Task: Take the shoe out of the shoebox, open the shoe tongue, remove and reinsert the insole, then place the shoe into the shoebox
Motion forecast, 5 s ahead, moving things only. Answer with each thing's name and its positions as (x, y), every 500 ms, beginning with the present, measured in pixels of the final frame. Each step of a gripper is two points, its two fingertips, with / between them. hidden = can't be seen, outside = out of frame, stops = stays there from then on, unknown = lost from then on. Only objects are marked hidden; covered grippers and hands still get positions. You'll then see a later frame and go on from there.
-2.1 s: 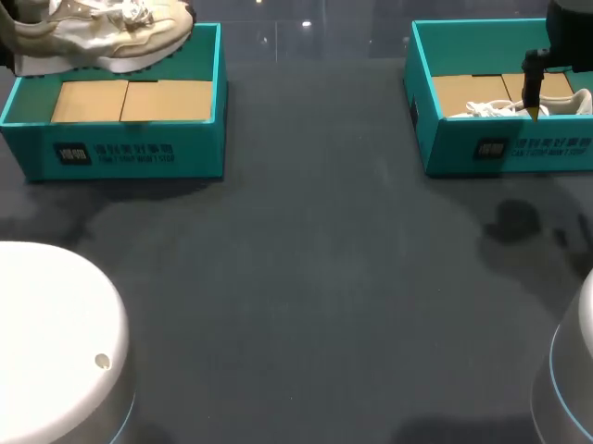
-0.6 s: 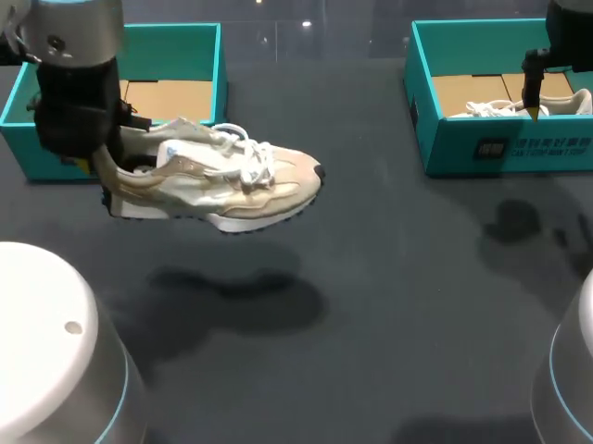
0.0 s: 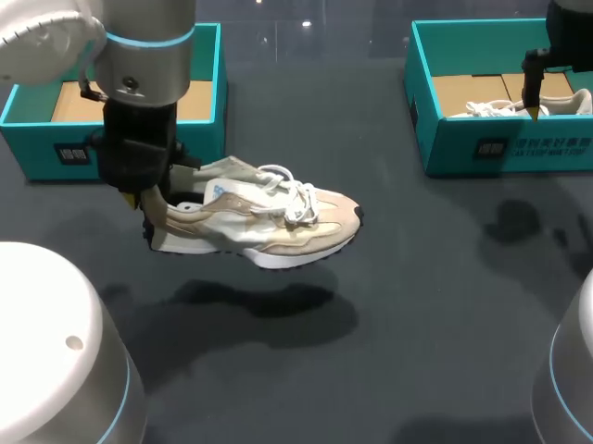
beige and white sneaker: (250, 217) (280, 237) (309, 257) (317, 278) stops
robot's left gripper: (149, 208)/(138, 206) (187, 243)/(176, 242) (219, 248)/(209, 247) (229, 266)/(219, 264) (235, 268)/(225, 266) (237, 269)/(228, 267) (256, 267)/(219, 260) (256, 246)/(201, 248) (219, 226)/(163, 245) (210, 224)/(156, 251) (189, 219)/(146, 257)

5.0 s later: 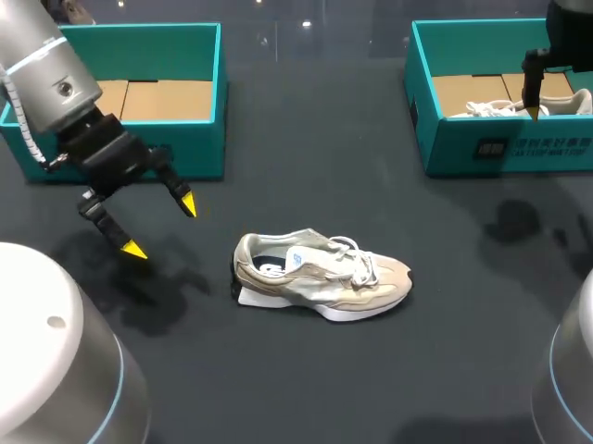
robot's left gripper: (189, 219)/(146, 257) (181, 219)/(147, 260) (181, 244)/(156, 285) (173, 250)/(152, 292) (172, 252)/(152, 295) (166, 264)/(147, 306) (166, 266)/(147, 308) (171, 262)/(162, 303) (177, 257)/(169, 296) (192, 251)/(185, 289) (213, 247)/(206, 285)

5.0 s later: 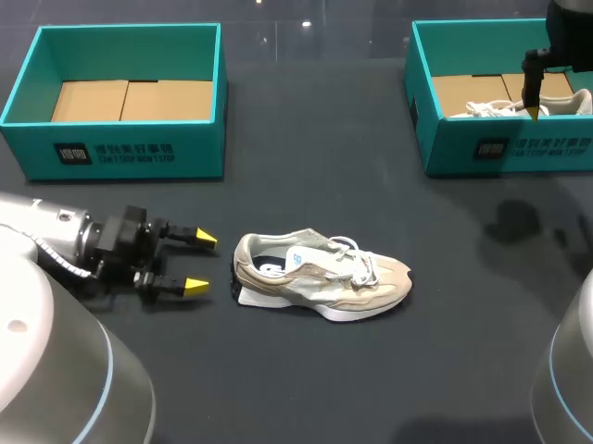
robot's left gripper: (213, 247)/(206, 285) (234, 247)/(227, 284) (245, 254)/(237, 292) (251, 255)/(243, 292) (259, 254)/(252, 292) (268, 257)/(261, 295) (276, 258)/(269, 296) (278, 259)/(271, 296) stops
robot's right gripper: (535, 119)/outside (535, 119)/outside (535, 119)/outside (535, 119)/outside (535, 119)/outside (535, 119)/outside (535, 119)/outside (535, 119)/outside (535, 119)/outside (535, 119)/outside (508, 133)/(568, 128)

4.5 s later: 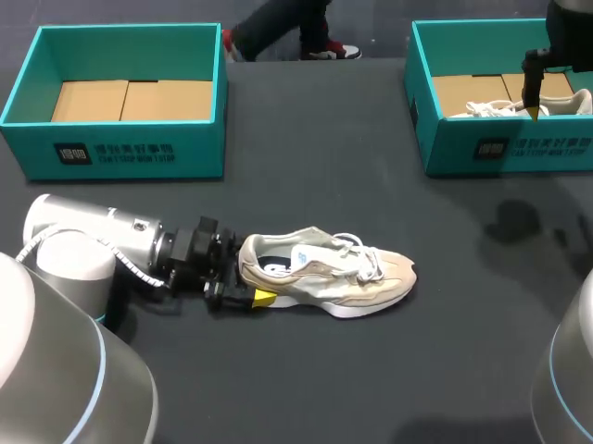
robot's right gripper: (535, 119)/outside (508, 133)/(568, 128) (422, 167)/(482, 168) (397, 178)/(456, 178) (365, 214)/(425, 210) (341, 230)/(399, 227) (315, 232)/(372, 226) (287, 246)/(340, 234) (284, 257)/(332, 241) (285, 262)/(330, 244) (289, 262)/(335, 246)

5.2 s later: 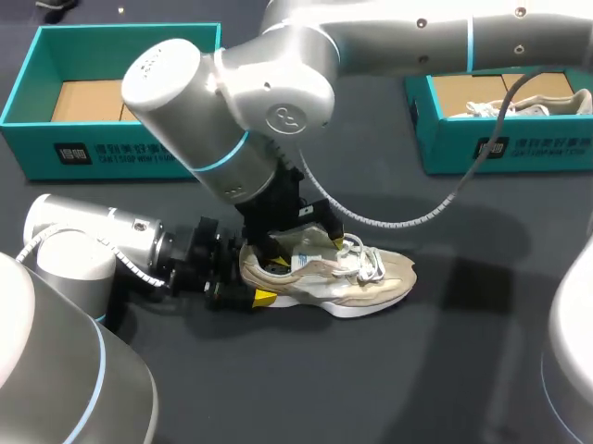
robot's right gripper: (291, 262)/(337, 248) (289, 269)/(333, 253) (296, 271)/(340, 254) (309, 271)/(351, 254) (314, 264)/(351, 251) (325, 255)/(345, 249) (343, 246)/(345, 246) (360, 246)/(362, 246) (372, 248)/(373, 248) (387, 257)/(389, 257) (383, 257)/(403, 263)

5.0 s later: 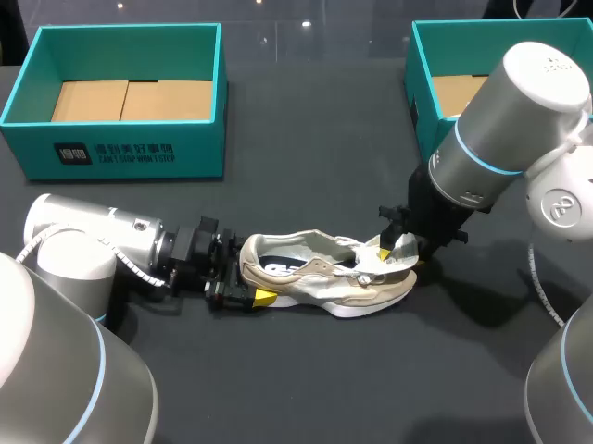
robot's right gripper: (383, 257)/(403, 263) (393, 247)/(428, 256) (388, 222)/(425, 224) (353, 205)/(372, 198) (324, 203)/(324, 203) (306, 208)/(306, 208) (272, 230)/(272, 229) (277, 243)/(277, 243) (281, 249)/(281, 249) (285, 253)/(285, 253) (287, 266)/(287, 266)

